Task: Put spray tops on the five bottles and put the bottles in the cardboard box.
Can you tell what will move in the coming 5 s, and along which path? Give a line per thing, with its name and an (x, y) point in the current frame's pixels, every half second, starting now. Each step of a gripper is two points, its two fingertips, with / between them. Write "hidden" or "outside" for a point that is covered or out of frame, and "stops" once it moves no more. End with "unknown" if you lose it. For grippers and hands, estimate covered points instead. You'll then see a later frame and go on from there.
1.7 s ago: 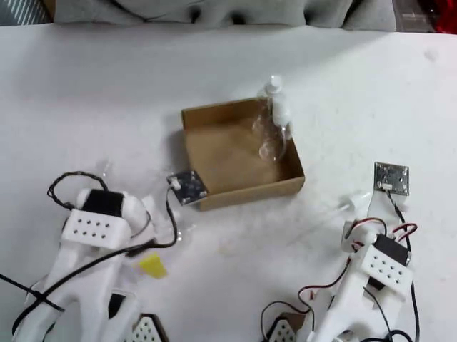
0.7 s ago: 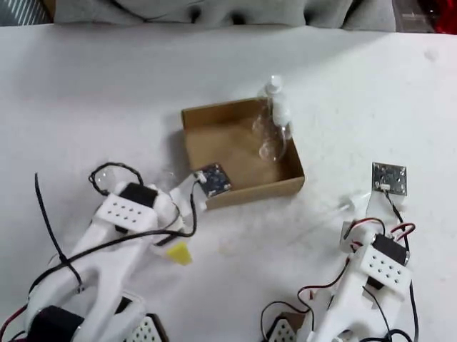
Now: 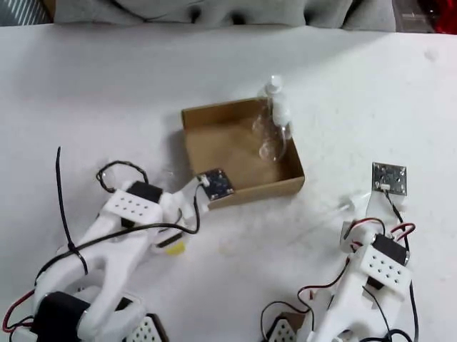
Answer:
clear plastic bottle: (156, 251) (162, 252) (167, 247) (161, 216) (142, 179) (132, 164) (138, 167) (154, 173) (171, 178) stops
white spray top: hidden hidden (366, 233) hidden hidden (388, 148) (325, 93) (250, 42) (209, 61) (198, 58) (196, 49)
left gripper: (151, 232)/(184, 251) (164, 230)/(195, 248) (171, 224)/(202, 243) (154, 202)/(184, 218) (126, 163)/(165, 171) (109, 147)/(154, 149) (117, 148)/(161, 152) (138, 153)/(179, 162) (157, 158)/(196, 171) (155, 159)/(194, 170) (154, 159)/(193, 169)
right gripper: (354, 232)/(381, 239) (370, 230)/(394, 241) (378, 227)/(399, 241) (362, 222)/(380, 233) (395, 195)/(411, 202) (376, 154)/(403, 160) (302, 90)/(340, 90) (223, 40)/(269, 34) (184, 61)/(227, 50) (175, 58)/(215, 48) (175, 48)/(212, 41)

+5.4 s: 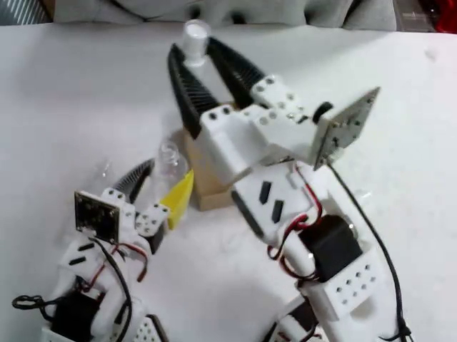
white spray top: (194, 45) (195, 47) (183, 58) (174, 64) (169, 74) (161, 99) (159, 133) (161, 135) (159, 129) (162, 139) (165, 142)
right gripper: (174, 43)/(209, 37) (176, 46)/(210, 39) (164, 56)/(196, 49) (157, 63)/(186, 55) (153, 75)/(179, 66) (146, 103)/(172, 92) (146, 135)/(172, 125) (147, 136)/(173, 127) (146, 132)/(172, 121) (152, 135)/(177, 122) (158, 116)/(184, 100)

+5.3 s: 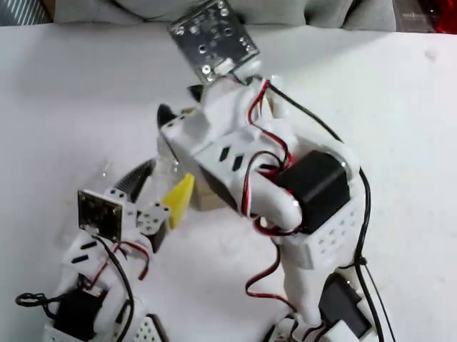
clear plastic bottle: (169, 179) (169, 178) (170, 176) (164, 163) (148, 148) (144, 139) (150, 124) (168, 119) (187, 149) (183, 157) (186, 140)
white spray top: (167, 143) (168, 142) (169, 138) (153, 126) (125, 114) (120, 101) (128, 76) (143, 64) (170, 93) (152, 121) (147, 117)
left gripper: (154, 159)/(193, 172) (155, 159)/(194, 171) (155, 157)/(194, 169) (142, 143)/(185, 153) (118, 128)/(166, 134) (114, 118)/(162, 122) (124, 101)/(168, 105) (143, 97)/(182, 98) (164, 125)/(204, 127) (152, 139)/(194, 141) (150, 129)/(195, 130)
right gripper: (162, 105)/(189, 87) (165, 111)/(186, 99) (201, 96)/(215, 90) (254, 145)/(264, 139) (232, 205)/(240, 200) (202, 222)/(209, 217) (190, 213)/(196, 209) (185, 200)/(189, 197) (184, 198)/(189, 194) (188, 196)/(193, 192) (191, 196)/(196, 193)

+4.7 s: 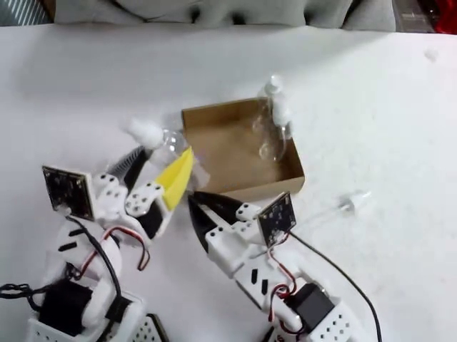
clear plastic bottle: (182, 160) (184, 128) (186, 110) (194, 114) (195, 120) stops
white spray top: (144, 133) (145, 106) (152, 85) (171, 85) (179, 90) (181, 89) (184, 89) (186, 90) (186, 91) (188, 92) (196, 94)
left gripper: (148, 145)/(191, 147) (148, 118)/(193, 118) (154, 101)/(195, 99) (172, 103)/(206, 103) (176, 108)/(209, 108) (177, 107)/(210, 108) (178, 108)/(210, 108) (178, 108)/(211, 109) (178, 108)/(213, 110) (178, 109)/(214, 111) (176, 112)/(221, 120)

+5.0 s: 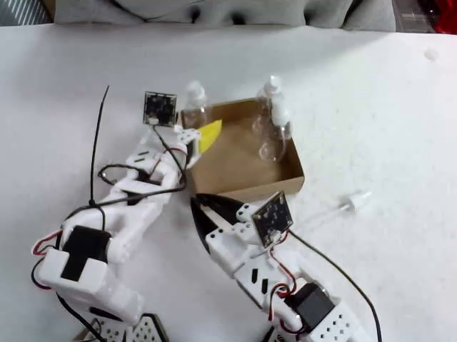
clear plastic bottle: (151, 202) (151, 202) (151, 202) (151, 202) (151, 202) (151, 202) (151, 202) (149, 199) (135, 189) (122, 182) (114, 177)
clear plastic bottle: (88, 195) (88, 195) hidden hidden (88, 195) (88, 195) (88, 195) (88, 195) (81, 193) (65, 188) (46, 184)
left gripper: (176, 112)/(221, 120) (176, 112)/(221, 120) (154, 121)/(204, 130) (125, 132)/(183, 143) (84, 173)/(146, 182) (102, 183)/(153, 197) (120, 192)/(160, 211) (125, 190)/(156, 211) (104, 177)/(136, 195) (88, 165)/(128, 175) (81, 156)/(134, 154)

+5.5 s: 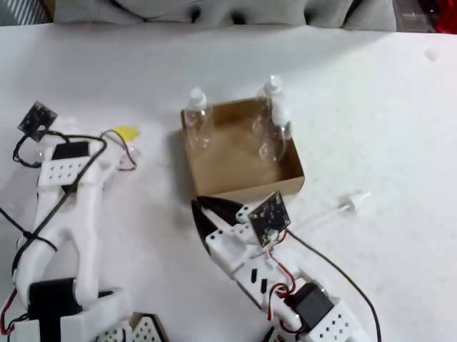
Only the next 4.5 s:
clear plastic bottle: (26, 180) (28, 181) (30, 182) (33, 182) (36, 181) (36, 181) (35, 180) (33, 180) (36, 180) (30, 181)
left gripper: (75, 146)/(139, 133) (50, 146)/(106, 147) (25, 146)/(74, 161) (24, 150)/(73, 162) (22, 154)/(73, 163) (22, 159)/(71, 163) (22, 166)/(67, 162) (23, 173)/(63, 161) (24, 173)/(70, 157) (18, 167)/(67, 166)

